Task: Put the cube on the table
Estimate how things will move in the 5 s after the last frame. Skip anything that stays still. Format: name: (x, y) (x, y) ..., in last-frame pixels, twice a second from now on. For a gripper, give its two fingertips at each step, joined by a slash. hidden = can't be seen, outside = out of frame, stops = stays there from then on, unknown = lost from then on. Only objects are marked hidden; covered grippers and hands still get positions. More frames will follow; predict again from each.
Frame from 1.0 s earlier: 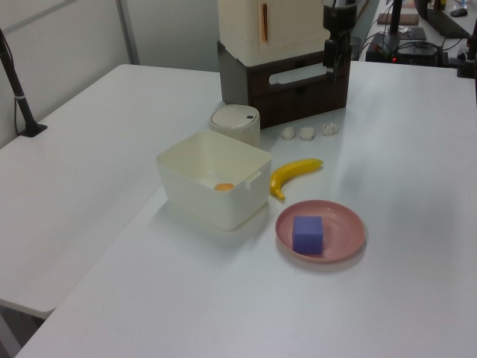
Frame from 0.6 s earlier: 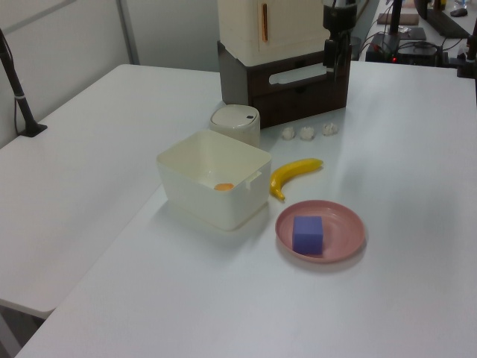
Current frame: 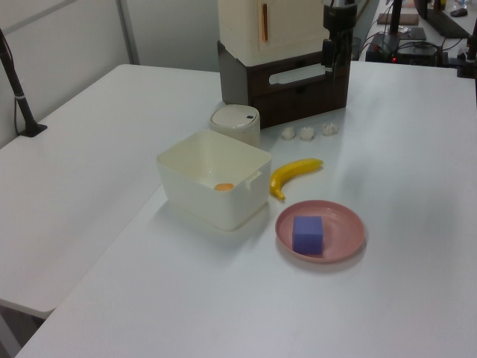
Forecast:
purple cube: (308, 235) (308, 235) (308, 235) (308, 235) (308, 235) (308, 235) (309, 236) (306, 235) (299, 199) (310, 169) (319, 169)
gripper: (342, 67)/(330, 81) (343, 67)/(331, 81) (347, 72)/(336, 86) (346, 95)/(341, 111) (337, 123)/(338, 142) (326, 173)/(330, 197) (319, 219)/(323, 247) (311, 230)/(311, 256) (298, 203)/(296, 219) (315, 161)/(313, 175) (321, 150)/(317, 171)

